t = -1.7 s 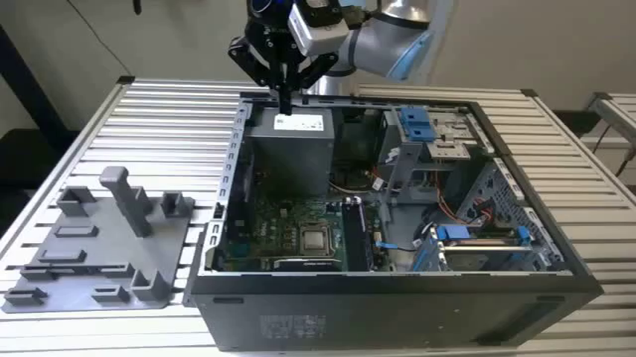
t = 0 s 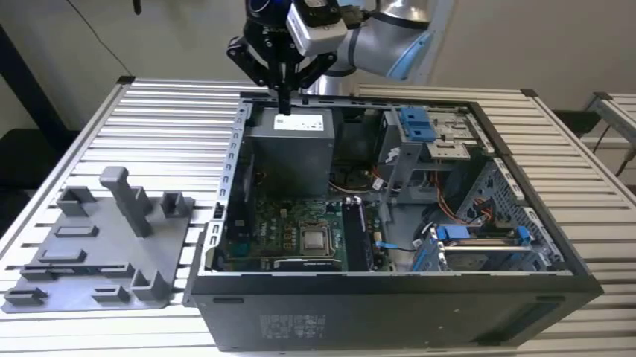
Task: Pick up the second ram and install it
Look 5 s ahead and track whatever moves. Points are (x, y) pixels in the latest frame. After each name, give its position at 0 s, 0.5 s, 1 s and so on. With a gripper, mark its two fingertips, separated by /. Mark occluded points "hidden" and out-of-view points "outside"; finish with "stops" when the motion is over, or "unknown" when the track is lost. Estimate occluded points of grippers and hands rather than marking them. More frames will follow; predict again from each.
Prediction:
gripper: (284, 110)/(284, 110) (283, 110)/(283, 110) (281, 110)/(281, 110) (278, 111)/(278, 111) (274, 111)/(273, 111) (268, 111)/(268, 111) (264, 111)/(263, 111) (260, 111)/(259, 111) (256, 111)/(255, 111) (252, 112)/(252, 112) (249, 112)/(248, 112)

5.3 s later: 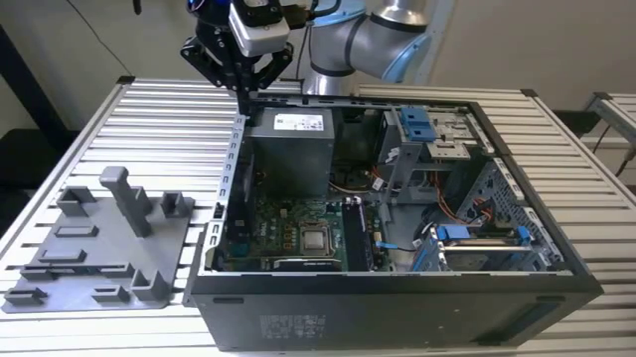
gripper: (247, 112)/(246, 112) (243, 112)/(243, 112) (240, 112)/(239, 112) (236, 112)/(236, 112) (233, 112)/(232, 112) (227, 113)/(226, 113) (223, 113)/(222, 113) (219, 113)/(219, 113) (218, 113)/(217, 113) (215, 113)/(214, 113) (212, 113)/(211, 113)

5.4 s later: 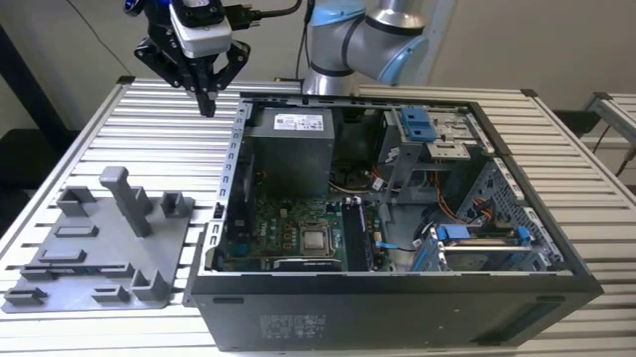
gripper: (209, 113)/(208, 113) (206, 114)/(206, 113) (203, 114)/(202, 114) (199, 114)/(198, 114) (196, 114)/(195, 114) (192, 114)/(192, 114) (191, 114)/(191, 114) (181, 114)/(181, 114) (172, 114)/(171, 114) (165, 114)/(165, 114) (159, 114)/(158, 114)

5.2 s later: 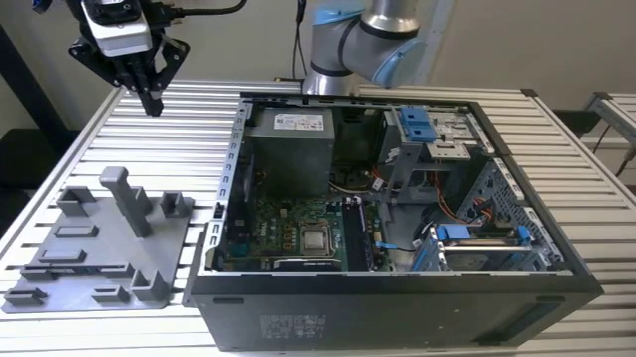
gripper: (156, 114)/(156, 114) (149, 114)/(149, 114) (142, 114)/(142, 114) (134, 114)/(134, 114) (127, 114)/(127, 114) (117, 114)/(117, 114) (104, 115)/(103, 115) (91, 115)/(91, 115) (78, 115)/(78, 115) (69, 115)/(68, 115) (65, 116)/(65, 116)

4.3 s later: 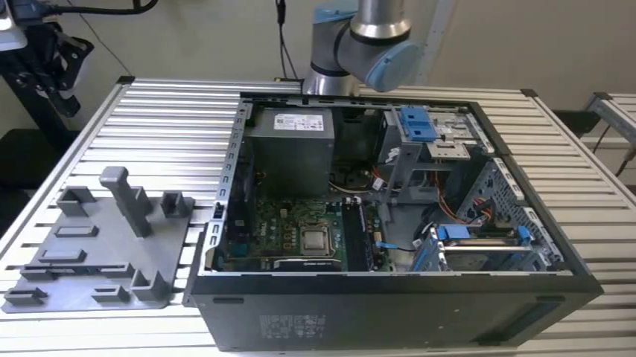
gripper: (72, 115)/(71, 115) (66, 116)/(66, 116) (63, 116)/(63, 116) (62, 116)/(62, 116) (59, 121)/(58, 121) (54, 127)/(54, 127) (49, 135)/(49, 135) (44, 143)/(43, 143) (38, 151)/(37, 151) (31, 158)/(30, 158) (24, 165)/(23, 165)

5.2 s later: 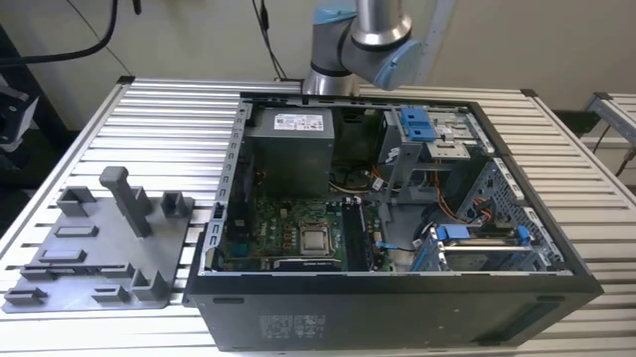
gripper: (21, 169)/(20, 169) (14, 176)/(13, 176) (13, 176)/(12, 176) stops

